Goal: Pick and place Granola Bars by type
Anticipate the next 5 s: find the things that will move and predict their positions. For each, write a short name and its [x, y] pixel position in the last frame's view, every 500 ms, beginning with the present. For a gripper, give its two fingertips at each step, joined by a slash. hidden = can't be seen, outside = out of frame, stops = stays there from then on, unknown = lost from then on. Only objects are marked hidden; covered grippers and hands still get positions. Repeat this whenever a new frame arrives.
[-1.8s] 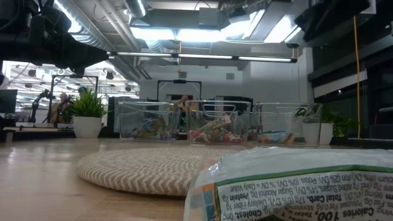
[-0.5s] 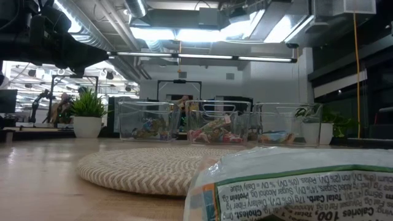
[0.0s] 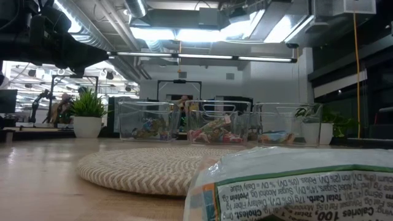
blue and orange granola bar: hidden hidden hidden hidden hidden [392, 96] [359, 96] [310, 52] [289, 22] [281, 38] [281, 59]
robot's right gripper: outside outside outside outside outside outside outside/[386, 114] [301, 51]/[298, 52] [282, 25]/[281, 26] [273, 36]/[273, 36] [273, 55]/[273, 55]

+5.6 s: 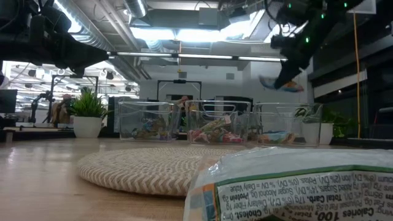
blue and orange granola bar: [281, 85] [283, 101] [283, 115] [282, 122] [278, 136] stops
robot's right gripper: [276, 87]/[276, 87] [279, 106]/[279, 106] [271, 120]/[272, 119] [273, 126]/[273, 126] [272, 126]/[273, 126] [269, 113]/[271, 113] [276, 71]/[276, 73] [286, 55]/[280, 58] [300, 24]/[279, 26] outside outside/[330, 15]

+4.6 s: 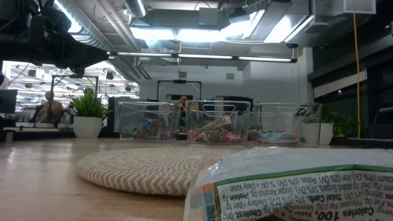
white and green granola bar: [310, 187] [310, 187] [310, 187] [310, 186] [312, 183] [309, 158] [293, 89] [286, 74] [283, 51] [281, 67] [281, 87]
robot's right gripper: outside outside/[336, 38] outside/[392, 120] outside/[347, 158] outside/[389, 177] outside [334, 95]/[334, 95] [311, 72]/[311, 72] [303, 48]/[303, 48] [300, 64]/[300, 64] [287, 86]/[287, 86]

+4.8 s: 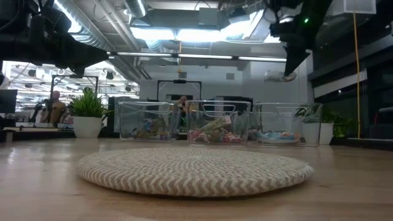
white and green granola bar: [280, 76] [282, 103] [283, 121] [282, 124] [279, 133] stops
robot's right gripper: [287, 75]/[287, 75] [282, 109]/[282, 109] [285, 121]/[285, 121] [283, 121]/[283, 121] [264, 102]/[265, 103] outside [346, 7]/[346, 7] [320, 53]/[319, 53] [306, 43]/[306, 43] [303, 52]/[303, 52] [303, 66]/[303, 66]

